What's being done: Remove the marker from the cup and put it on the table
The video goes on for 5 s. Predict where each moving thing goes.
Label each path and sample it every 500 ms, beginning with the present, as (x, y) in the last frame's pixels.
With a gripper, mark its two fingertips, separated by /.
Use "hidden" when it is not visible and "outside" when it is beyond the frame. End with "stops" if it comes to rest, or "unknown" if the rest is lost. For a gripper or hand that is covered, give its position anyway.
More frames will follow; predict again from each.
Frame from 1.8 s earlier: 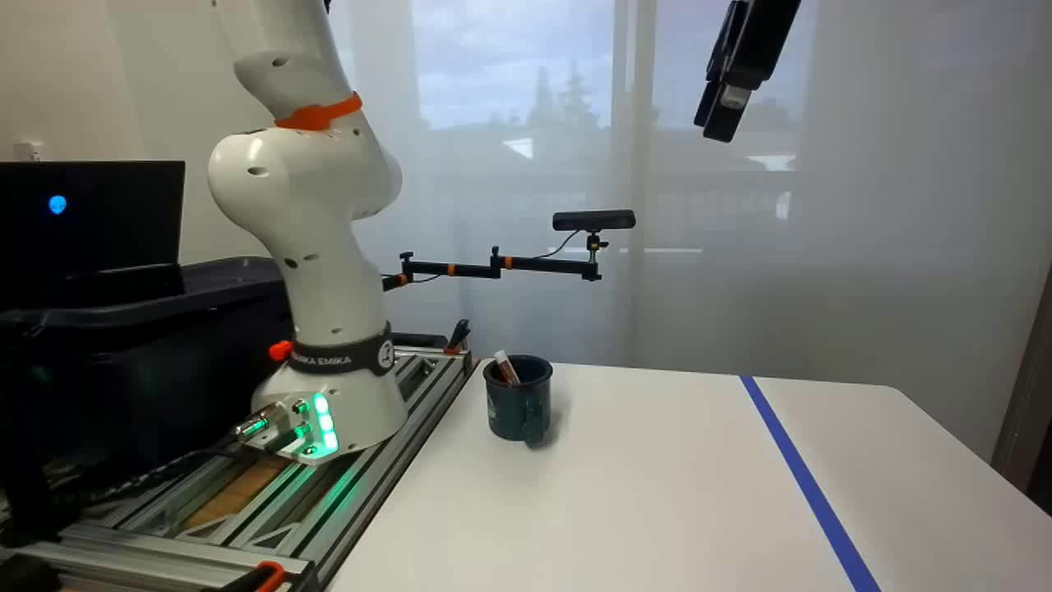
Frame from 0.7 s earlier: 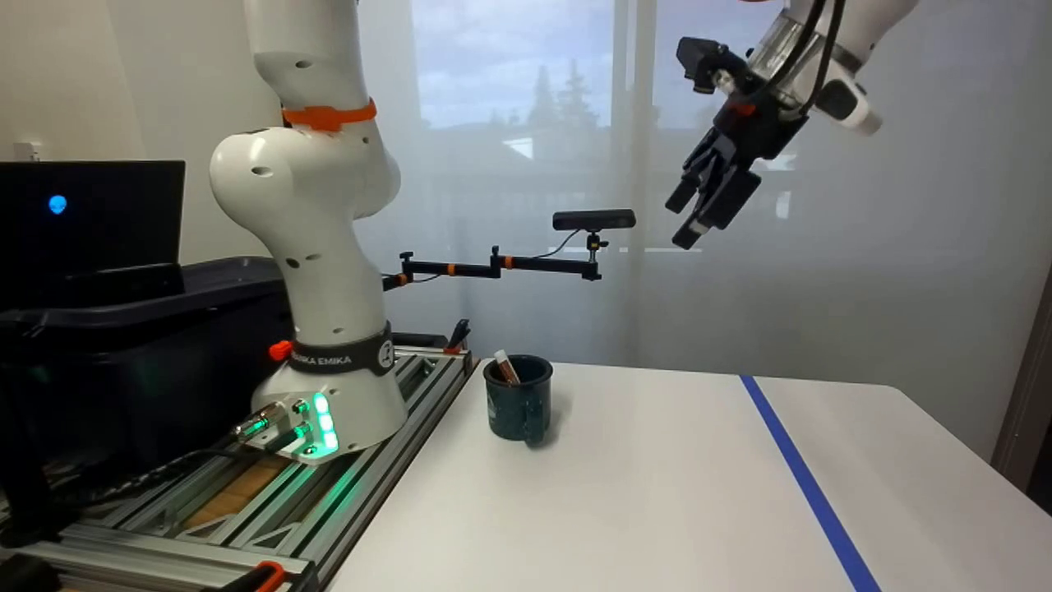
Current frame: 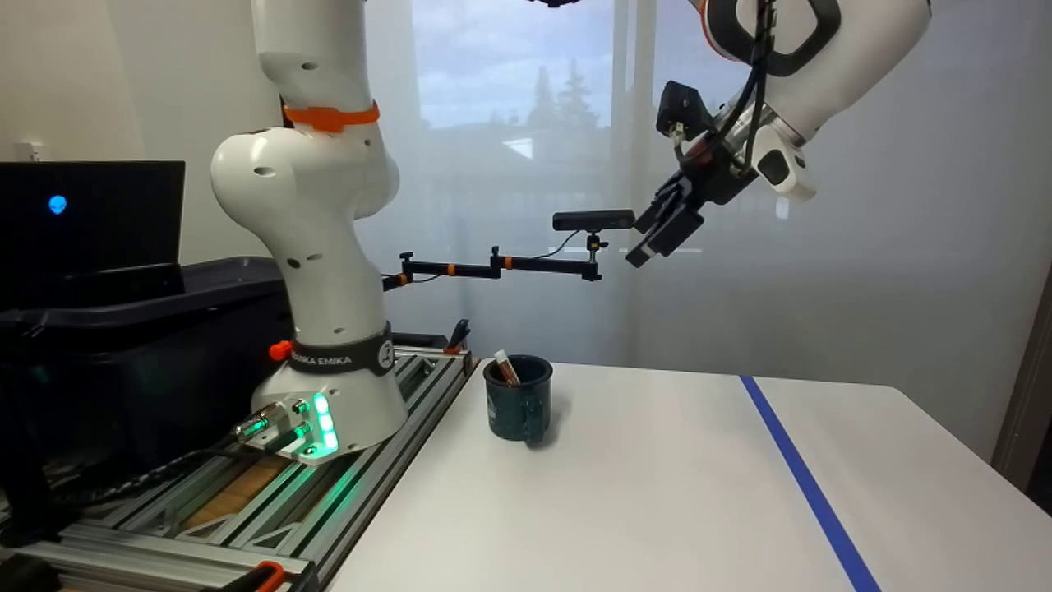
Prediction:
gripper: (631, 264)/(637, 233) (610, 288)/(626, 258) (558, 312)/(583, 283) (527, 328)/(557, 300) (500, 341)/(531, 314) (505, 353)/(537, 324) (499, 357)/(532, 330) (495, 356)/(525, 336) (513, 369)/(525, 360) stops

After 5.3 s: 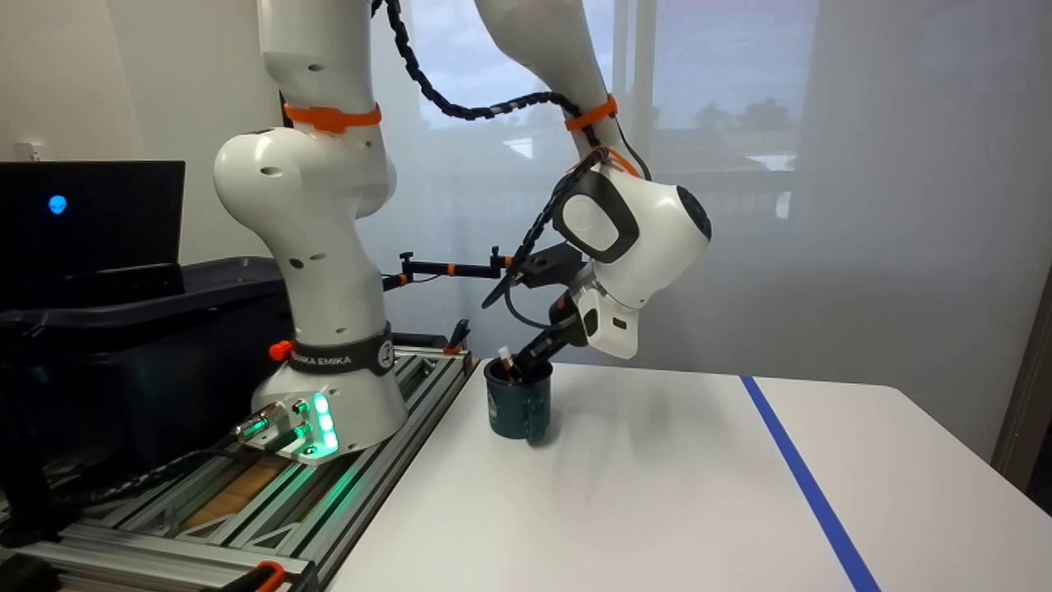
orange-capped marker: (519, 383) (518, 380) (518, 377) (530, 363) (540, 355) (549, 350) (559, 344) (569, 381) (570, 445) (566, 484) (575, 491)
dark green mug: (518, 398) (518, 397) (518, 395) (533, 396) (540, 396) (544, 395) stops
gripper: (513, 376)/(524, 367) (505, 375)/(517, 367) (504, 372)/(511, 366) (515, 359)/(521, 353) (523, 346)/(528, 339) (533, 337)/(538, 330) (541, 339)/(548, 334) (550, 373)/(561, 369) (550, 428)/(563, 426) (548, 465)/(561, 464) (556, 471)/(569, 470)

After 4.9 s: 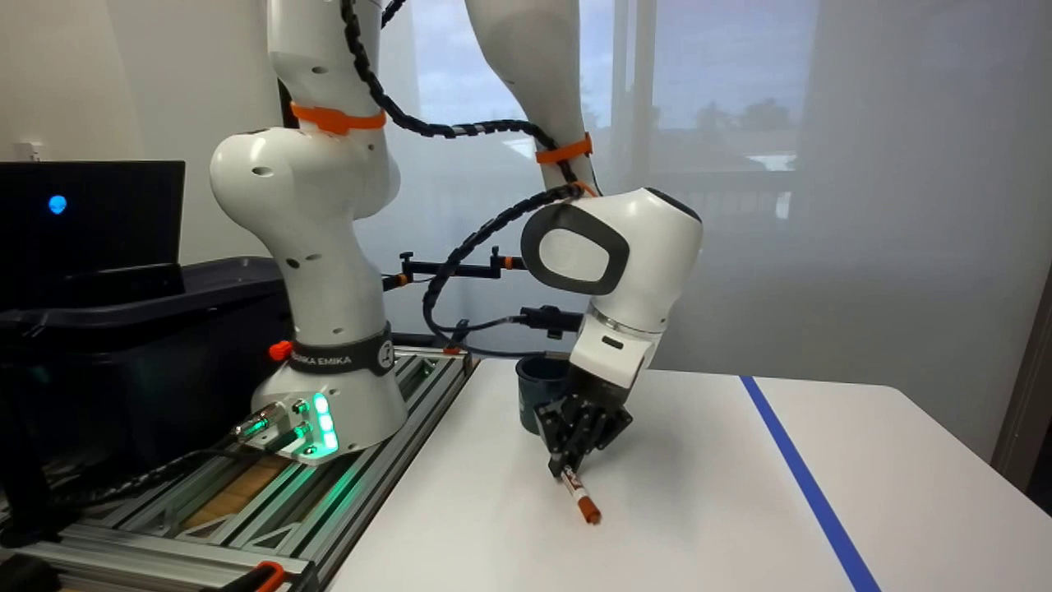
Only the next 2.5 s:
gripper: (555, 472)/(567, 470) (553, 467)/(587, 462) (570, 440)/(610, 424) (587, 402)/(604, 386) (594, 384)/(606, 371) (594, 384)/(606, 372)

